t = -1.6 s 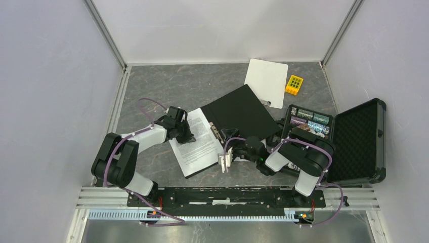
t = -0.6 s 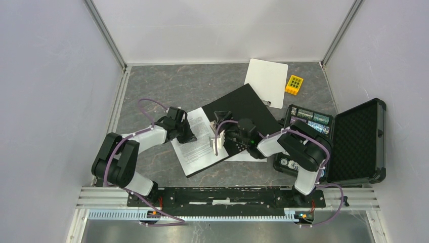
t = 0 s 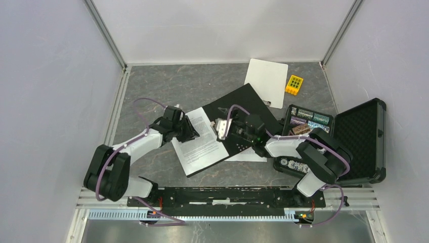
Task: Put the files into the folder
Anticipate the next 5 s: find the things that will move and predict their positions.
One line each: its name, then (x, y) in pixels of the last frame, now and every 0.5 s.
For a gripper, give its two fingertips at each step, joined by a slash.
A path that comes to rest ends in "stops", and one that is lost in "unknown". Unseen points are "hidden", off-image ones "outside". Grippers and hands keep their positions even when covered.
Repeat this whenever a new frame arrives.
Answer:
robot's left gripper: (195, 137)/(199, 135) (191, 138)/(194, 137) (190, 146)/(192, 145) (190, 146)/(192, 145) (190, 145)/(192, 144) (190, 145)/(192, 144) (191, 145)/(192, 144) stops
robot's right gripper: (213, 125)/(218, 108) (213, 112)/(216, 108) (218, 120)/(220, 118) (217, 121)/(218, 119) (215, 120)/(217, 118) (215, 119)/(215, 119) (213, 118)/(214, 118) stops

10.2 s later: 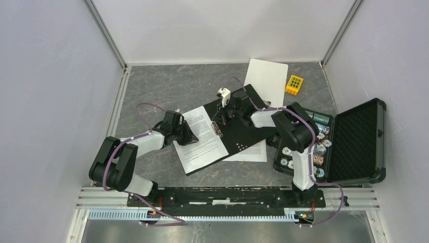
red folder with black lining: (222, 128) (222, 128) (222, 128) (222, 128) (222, 128) (222, 128) (222, 128) (222, 128) (222, 127) (220, 124) (211, 124)
robot's left gripper: (196, 141)/(197, 140) (196, 141)/(197, 140) (196, 141)/(197, 140) (196, 141)/(197, 140) (196, 140)/(197, 140) (193, 140)/(199, 137) (181, 137)/(196, 131) (180, 149)/(194, 143) (181, 146)/(194, 141) (184, 143)/(196, 138) (187, 140)/(198, 135)
robot's right gripper: (215, 119)/(215, 119) (215, 120)/(215, 120) (215, 119)/(215, 119) (217, 119)/(217, 119) (230, 115)/(230, 115) (230, 119)/(239, 113) (251, 106)/(264, 99) (256, 108)/(268, 103) (253, 108)/(262, 104) (244, 105)/(252, 100) (229, 107)/(233, 101)

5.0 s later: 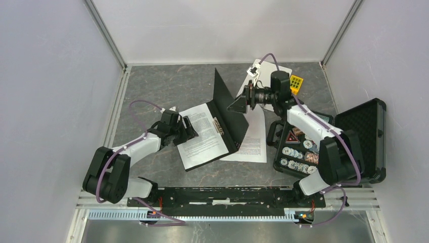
red folder with black lining: (210, 124) (204, 129) (201, 135) (193, 132) (186, 129) (178, 125) (173, 122) (172, 121) (172, 121) (167, 121) (161, 122)
half-printed white paper sheet: (243, 133) (243, 133) (243, 133) (238, 132) (233, 132) (228, 131) (225, 132) (225, 132) (225, 132) (216, 128) (206, 134)
robot's left gripper: (187, 140)/(198, 135) (166, 110)/(181, 100) (171, 119)/(185, 113) (172, 135)/(187, 130) (169, 134)/(185, 130) (160, 134)/(177, 129) (155, 132)/(172, 127) (184, 135)/(195, 133) (203, 133)/(210, 132) (195, 136)/(201, 135) (184, 140)/(193, 138)
robot's right gripper: (228, 108)/(232, 102) (214, 122)/(215, 115) (225, 134)/(230, 120) (231, 151)/(230, 134) (228, 151)/(227, 139) (205, 142)/(207, 136) (197, 129)/(206, 119) (234, 117)/(250, 113) (244, 119)/(262, 115) (242, 125)/(259, 121) (236, 130)/(250, 126)

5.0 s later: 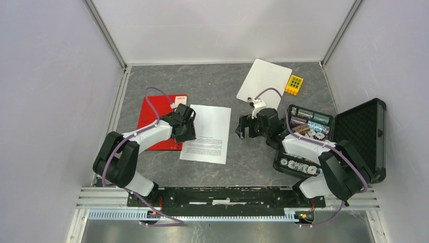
half-printed white paper sheet: (206, 134) (198, 140) (196, 142) (196, 143) (196, 143) (196, 143) (198, 142) (209, 138) (213, 138) stops
robot's left gripper: (184, 140)/(193, 138) (175, 138)/(186, 135) (178, 138)/(190, 134) (191, 137)/(201, 134) (183, 130)/(197, 126) (175, 130)/(185, 127) (170, 128)/(177, 126) (176, 126)/(184, 124) (191, 132)/(193, 132) (193, 134)/(193, 134) (196, 135)/(196, 135)
robot's right gripper: (236, 130)/(250, 126) (232, 133)/(244, 129) (228, 135)/(240, 131) (222, 138)/(235, 138) (223, 135)/(236, 135) (206, 144)/(214, 142) (206, 148)/(209, 147) (222, 141)/(224, 140) (223, 137)/(236, 131) (225, 138)/(239, 136) (223, 134)/(237, 135)

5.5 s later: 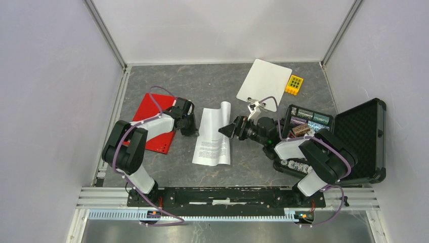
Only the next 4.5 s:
half-printed white paper sheet: (214, 135) (221, 136) (222, 137) (224, 137) (223, 137) (220, 136) (219, 136) (225, 137) (226, 136) (223, 128)
robot's left gripper: (198, 135)/(198, 135) (200, 135)/(200, 135) (201, 135)/(201, 135) (202, 136)/(202, 136) (203, 137)/(203, 137) (204, 137)/(204, 137) (204, 137)/(204, 137) (204, 137)/(204, 137) (198, 133)/(205, 132) (195, 107)/(205, 124)
robot's right gripper: (219, 129)/(229, 129) (220, 128)/(226, 129) (228, 130)/(240, 129) (235, 135)/(249, 136) (229, 132)/(242, 134) (224, 127)/(232, 128) (221, 129)/(229, 129) (232, 134)/(242, 134) (240, 132)/(240, 132) (232, 124)/(232, 124)

